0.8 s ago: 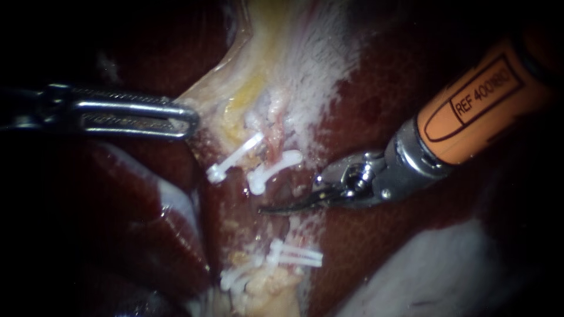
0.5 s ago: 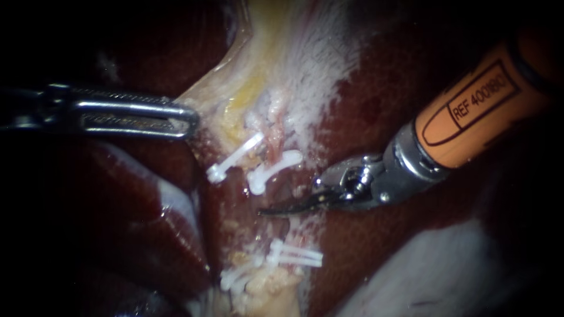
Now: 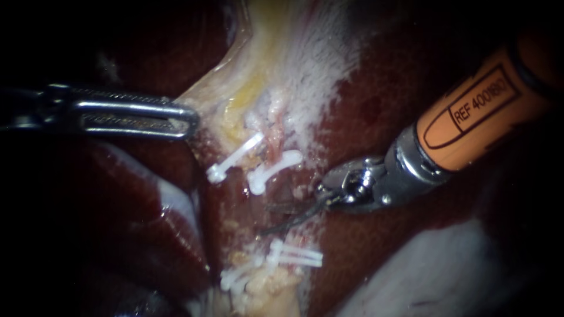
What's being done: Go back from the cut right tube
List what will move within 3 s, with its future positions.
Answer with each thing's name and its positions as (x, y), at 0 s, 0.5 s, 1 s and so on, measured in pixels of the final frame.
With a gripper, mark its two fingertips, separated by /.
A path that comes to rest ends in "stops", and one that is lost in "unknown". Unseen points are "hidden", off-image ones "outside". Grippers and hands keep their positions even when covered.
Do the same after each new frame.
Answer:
gallbladder with clipped tube ends: (254, 90) (254, 90) (253, 89) (253, 89) (256, 87) (262, 89) (266, 91)
left gripper: (196, 117)/(192, 131) (195, 117)/(191, 131) (194, 117)/(190, 131) (194, 116)/(191, 130) (202, 114)/(198, 129) (227, 133)/(223, 145) (236, 137)/(232, 151)
right gripper: (267, 208)/(257, 233) (284, 213)/(282, 241) (310, 189)/(312, 228) (334, 168)/(339, 217) (345, 162)/(351, 213) (347, 163)/(354, 215) (349, 163)/(356, 215)

